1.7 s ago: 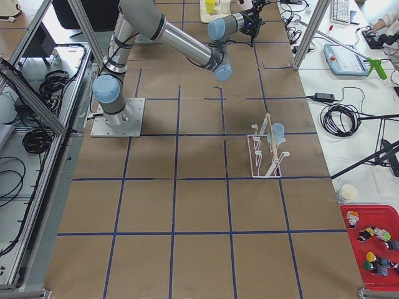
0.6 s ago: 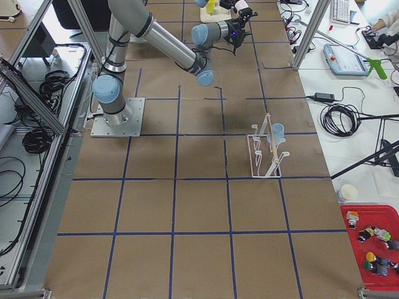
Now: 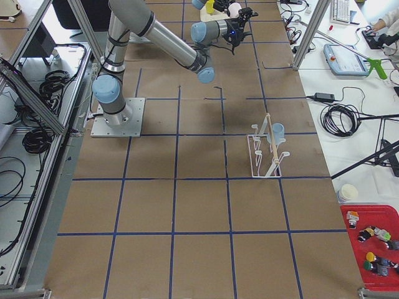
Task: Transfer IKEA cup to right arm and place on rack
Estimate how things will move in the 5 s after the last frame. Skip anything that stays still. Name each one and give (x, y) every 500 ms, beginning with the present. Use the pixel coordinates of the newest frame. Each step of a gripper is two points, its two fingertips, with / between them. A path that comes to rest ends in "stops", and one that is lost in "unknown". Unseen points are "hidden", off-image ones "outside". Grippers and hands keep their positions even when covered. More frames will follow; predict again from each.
pink cup: (234, 9) (236, 13) (238, 17) (240, 21) stops
robot's right gripper: (257, 16)/(252, 32) (255, 16)/(249, 32) (250, 17)/(244, 32) (249, 18)/(243, 33) (247, 16)/(242, 31) (246, 14)/(241, 29) (246, 13)/(240, 28) (245, 14)/(239, 29) (245, 15)/(240, 28) (246, 16)/(242, 25) (246, 15)/(242, 25)

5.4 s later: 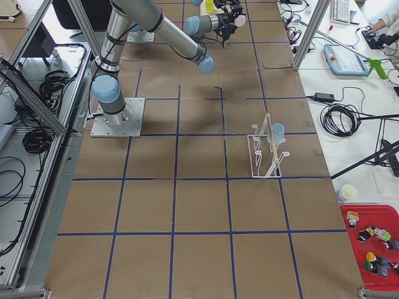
pink cup: (239, 20) (244, 25) (250, 29) (254, 36) (259, 42) (266, 62) (274, 87) (282, 109) (289, 130) (293, 139) (296, 145)
robot's left gripper: (240, 13)/(228, 14) (243, 10)/(234, 12) (244, 4)/(238, 5) outside outside outside outside outside outside stops
robot's right gripper: (246, 15)/(242, 24) (252, 18)/(249, 29) (257, 23)/(255, 35) (259, 25)/(259, 37) (263, 36)/(266, 47) (270, 54)/(276, 64) (281, 79)/(287, 88) (286, 104)/(292, 115) (295, 125)/(301, 136) (304, 136)/(310, 148) (304, 138)/(310, 149)

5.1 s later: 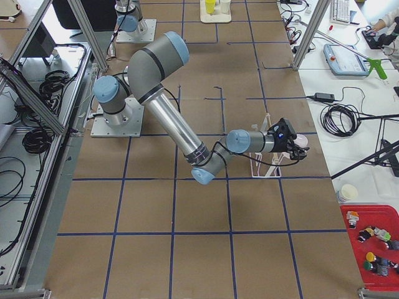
pink cup: (297, 146) (293, 149) (289, 153) (285, 156) stops
robot's right gripper: (303, 138)/(310, 149) (300, 138)/(307, 150) (297, 140)/(303, 152) (296, 139)/(303, 154) (294, 137)/(303, 155) (299, 131)/(309, 148) (297, 124)/(305, 143) (286, 113)/(290, 133) (267, 80)/(270, 99) (236, 46)/(239, 61) (216, 31)/(216, 44)

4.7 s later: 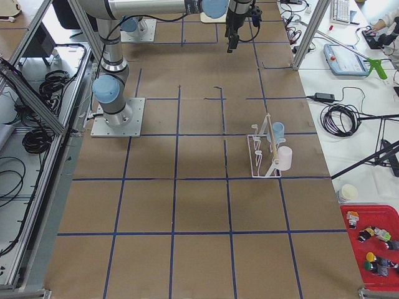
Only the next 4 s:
robot's right gripper: (227, 38)/(229, 53) (208, 29)/(209, 42) (200, 29)/(200, 42) (195, 35)/(195, 47) stops

